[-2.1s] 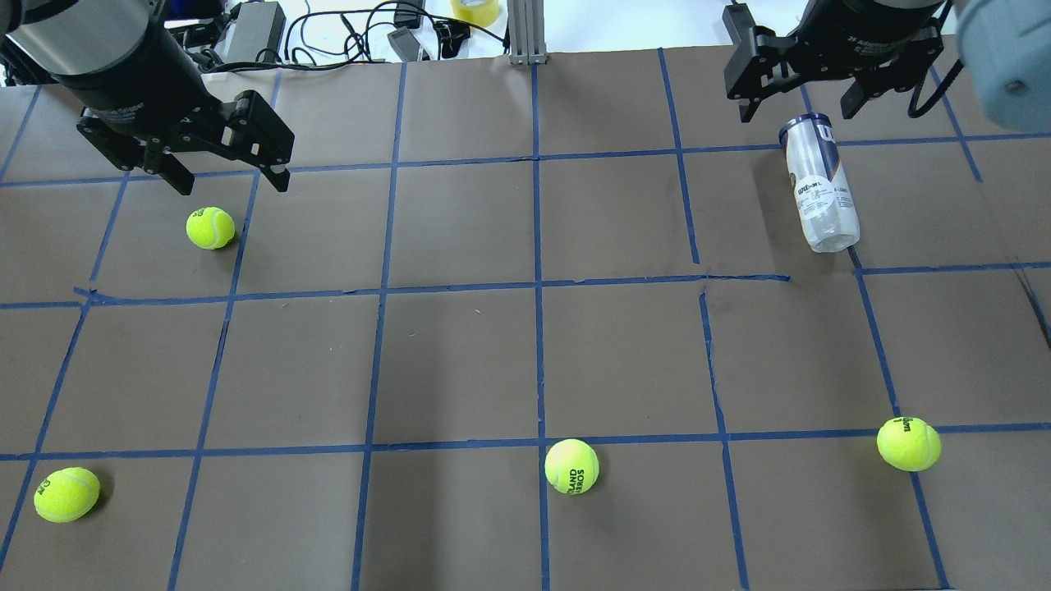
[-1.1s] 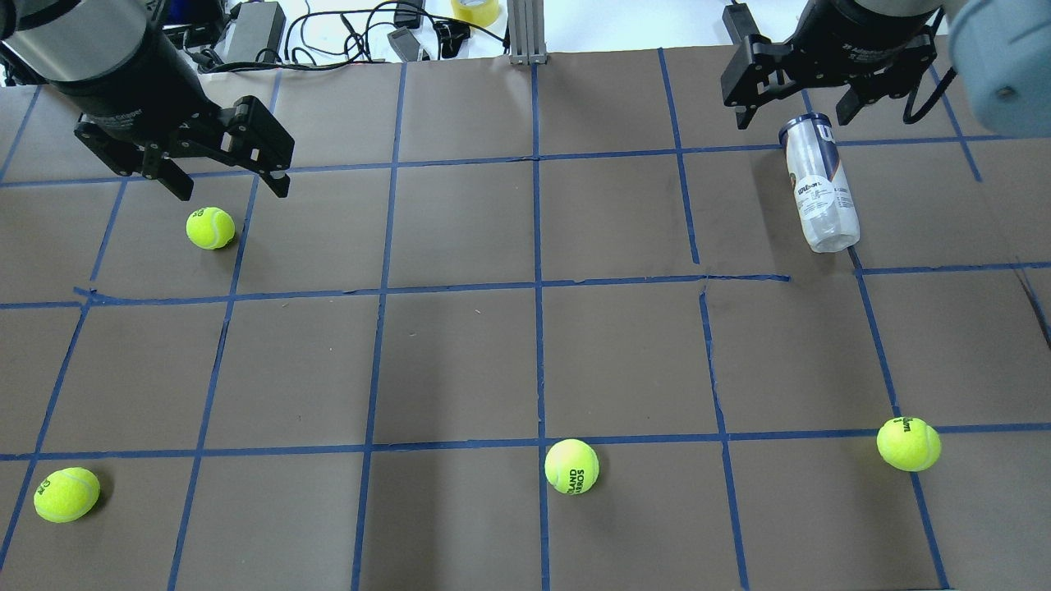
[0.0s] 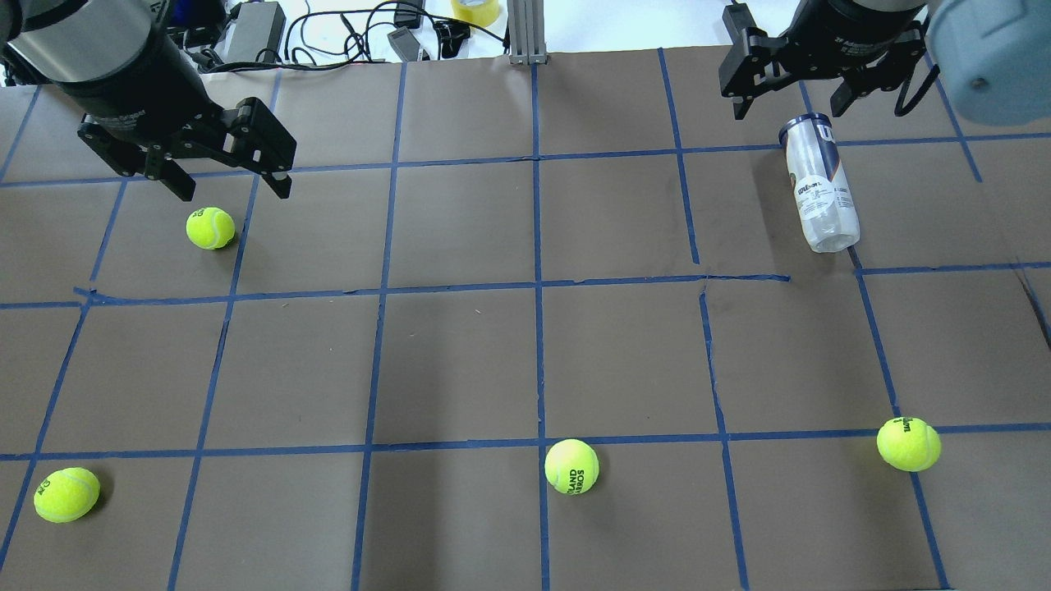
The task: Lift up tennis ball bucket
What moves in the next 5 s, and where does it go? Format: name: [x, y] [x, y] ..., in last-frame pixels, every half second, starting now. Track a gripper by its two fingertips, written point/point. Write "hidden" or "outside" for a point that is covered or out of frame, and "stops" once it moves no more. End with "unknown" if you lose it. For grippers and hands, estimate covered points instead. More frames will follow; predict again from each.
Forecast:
white and navy tennis ball can: [819, 182] [819, 182] [819, 182] [819, 182] [817, 182] [815, 183] [819, 181] [808, 166] [742, 159] [628, 170] [576, 175]
robot's left gripper: [196, 194]/[284, 191] [198, 195]/[286, 191] [198, 195]/[286, 192] [197, 195]/[286, 192] [196, 195]/[285, 192] [196, 195]/[285, 192] [195, 195]/[284, 192] [196, 194]/[285, 191] [194, 196]/[283, 193] [175, 200]/[264, 194] [146, 193]/[236, 185]
robot's right gripper: [741, 111]/[831, 109] [773, 108]/[856, 109] [820, 125]/[891, 128] [805, 157]/[865, 156] [791, 184]/[846, 181] [788, 194]/[840, 191] [792, 195]/[838, 192] [796, 179]/[842, 177] [719, 172]/[763, 160] [614, 192]/[647, 162] [555, 203]/[569, 159]

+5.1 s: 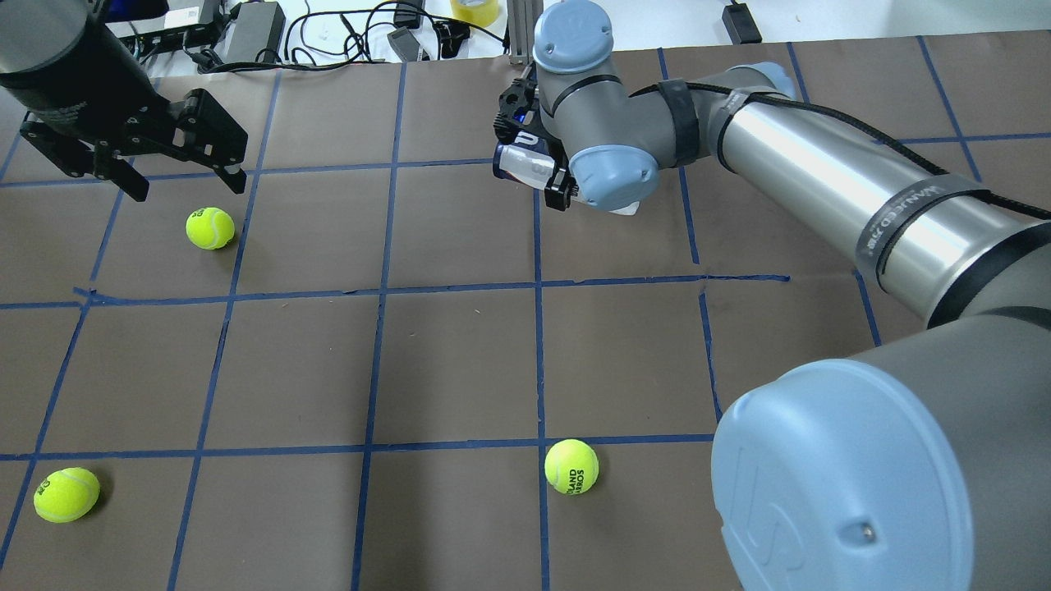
white and navy tennis ball can: [568, 176] [488, 200] [469, 211] [466, 218] stops
robot's left gripper: [143, 192]/[233, 184] [136, 190]/[226, 185] [136, 190]/[225, 185] [140, 190]/[229, 185] [144, 193]/[232, 188] [142, 195]/[230, 190] [189, 202]/[267, 194] [282, 209]/[342, 197] [336, 205]/[383, 189] [373, 219]/[412, 199] [391, 231]/[427, 208]
robot's right gripper: [547, 204]/[557, 160] [497, 224]/[495, 182] [477, 234]/[473, 188] [471, 242]/[468, 194] [468, 214]/[464, 157] [537, 148]/[547, 83] [666, 97]/[706, 31] [697, 95]/[767, 46] [695, 147]/[781, 127] [701, 138]/[792, 134] [717, 122]/[809, 122]

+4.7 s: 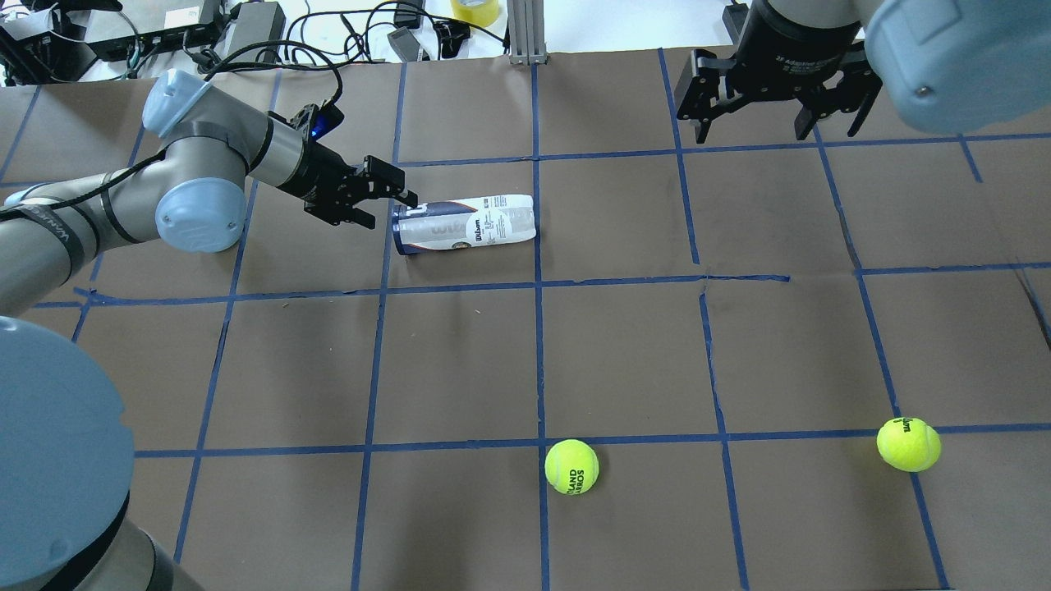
white and navy tennis ball can: [465, 223] [465, 223] [462, 221] [431, 194] [400, 166] [400, 163] [404, 163] [421, 172] [430, 174] stops
robot's left gripper: [380, 224]/[418, 203] [396, 232]/[431, 209] [410, 230]/[439, 205] [416, 197]/[423, 190] [392, 138]/[392, 137] [387, 118]/[387, 118] [414, 133]/[414, 133] [436, 145]/[436, 145] [436, 151]/[453, 152] [410, 134]/[474, 134] [375, 122]/[449, 122]

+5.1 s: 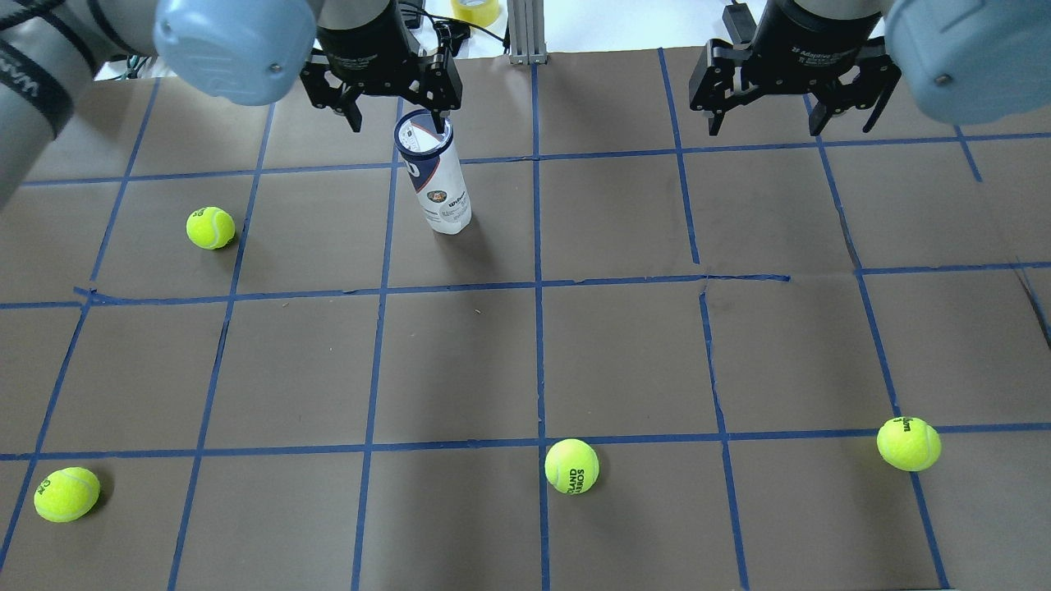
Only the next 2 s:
robot's left gripper: [364, 125]/[439, 125] [277, 153]/[357, 155] [233, 186]/[316, 185] [213, 198]/[299, 198] [207, 203]/[294, 203]

